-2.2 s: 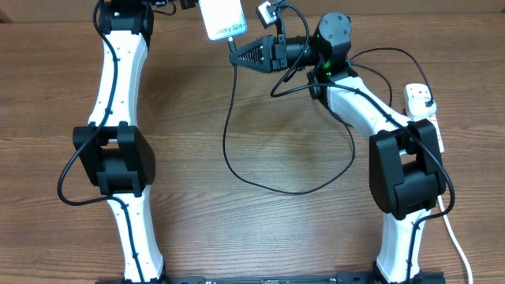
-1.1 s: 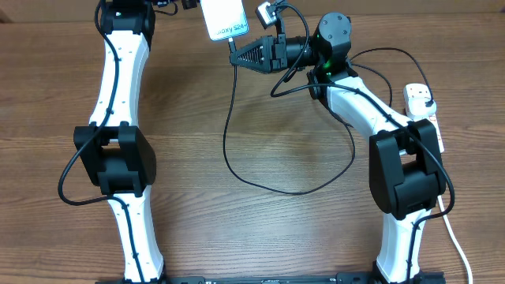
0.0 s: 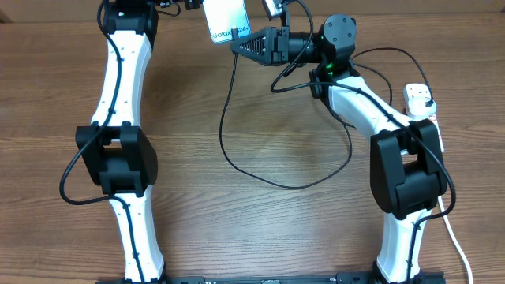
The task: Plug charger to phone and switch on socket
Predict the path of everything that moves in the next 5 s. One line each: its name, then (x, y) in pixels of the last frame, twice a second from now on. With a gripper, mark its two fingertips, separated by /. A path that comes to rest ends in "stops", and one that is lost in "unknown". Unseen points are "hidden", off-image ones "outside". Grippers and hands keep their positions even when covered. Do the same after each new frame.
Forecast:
Galaxy smartphone: (226, 17) (226, 16) (216, 12) (226, 12) stops

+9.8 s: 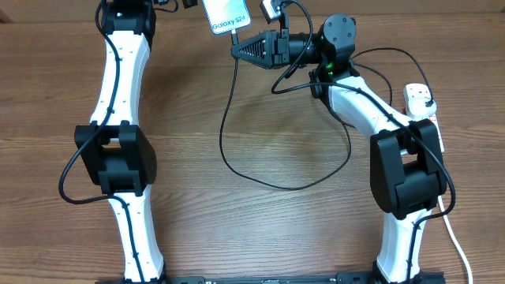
Galaxy smartphone: (226, 13) (225, 13) (224, 14) (227, 16) (227, 18) (222, 21) (207, 23) (212, 30) (238, 67) (247, 87) (259, 101)
black charging cable: (319, 113) (319, 114) (319, 114) (319, 114) (318, 115) (317, 116) (314, 117) (316, 119) (319, 131) (321, 136) (324, 140)
robot's left gripper: outside outside outside outside outside outside outside (223, 7)/(223, 7) (246, 53)/(247, 53) (259, 79)/(259, 79) (267, 88)/(267, 88)
robot's right gripper: (234, 49)/(234, 49) (234, 51)/(234, 51) (234, 53)/(234, 53) (234, 55)/(234, 55) (233, 58)/(233, 58) (235, 47)/(234, 55) (255, 44)/(252, 54) (276, 48)/(274, 67) (276, 58)/(274, 72) (281, 55)/(280, 69) (288, 52)/(286, 66)

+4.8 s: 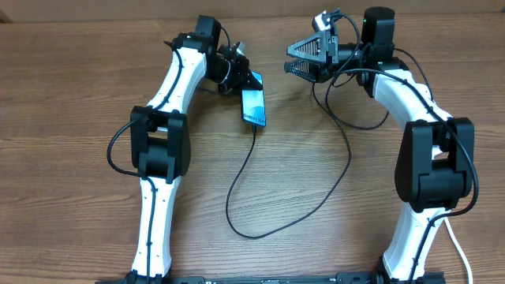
Galaxy smartphone: (252, 99) (270, 105) (276, 109) (274, 110) (272, 111) (274, 112) (278, 113) stops
robot's left gripper: (261, 88)/(261, 87) (278, 93)/(279, 93) (280, 95)/(280, 95) (276, 96)/(276, 96) (271, 99)/(278, 96) (269, 102)/(279, 97) (265, 105)/(280, 98) (261, 106)/(275, 101) (210, 72)/(238, 73) (189, 58)/(235, 61) (189, 58)/(235, 61)
robot's right gripper: (288, 52)/(286, 66) (288, 53)/(286, 67) (289, 54)/(286, 68) (289, 54)/(286, 68) (289, 54)/(286, 68) (289, 54)/(286, 68) (289, 54)/(286, 68) (289, 54)/(286, 68) (289, 54)/(286, 68) (289, 54)/(286, 68) (296, 46)/(295, 62)

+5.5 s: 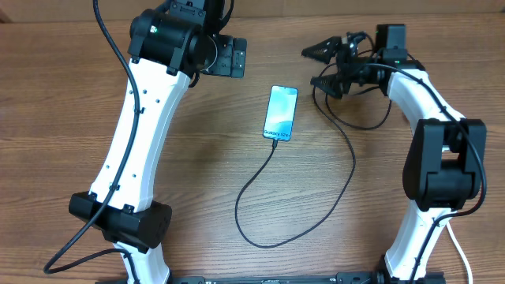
robot's right gripper: (303, 56)/(312, 81) (356, 71)/(378, 95) (492, 65)/outside (468, 83)/(491, 111) (446, 83)/(463, 106) (431, 89)/(447, 112) (418, 90)/(439, 111) (419, 92)/(440, 114) (415, 96)/(436, 118) (414, 95)/(435, 116) (410, 95)/(430, 113)

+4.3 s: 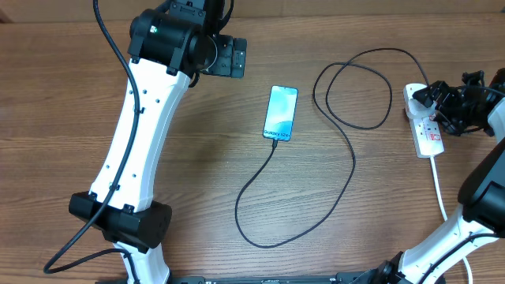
robot's right gripper: (415, 96)/(436, 116) (413, 95)/(433, 114) (410, 94)/(430, 114) (411, 93)/(431, 113) (426, 93)/(444, 114) (413, 94)/(433, 113) stops

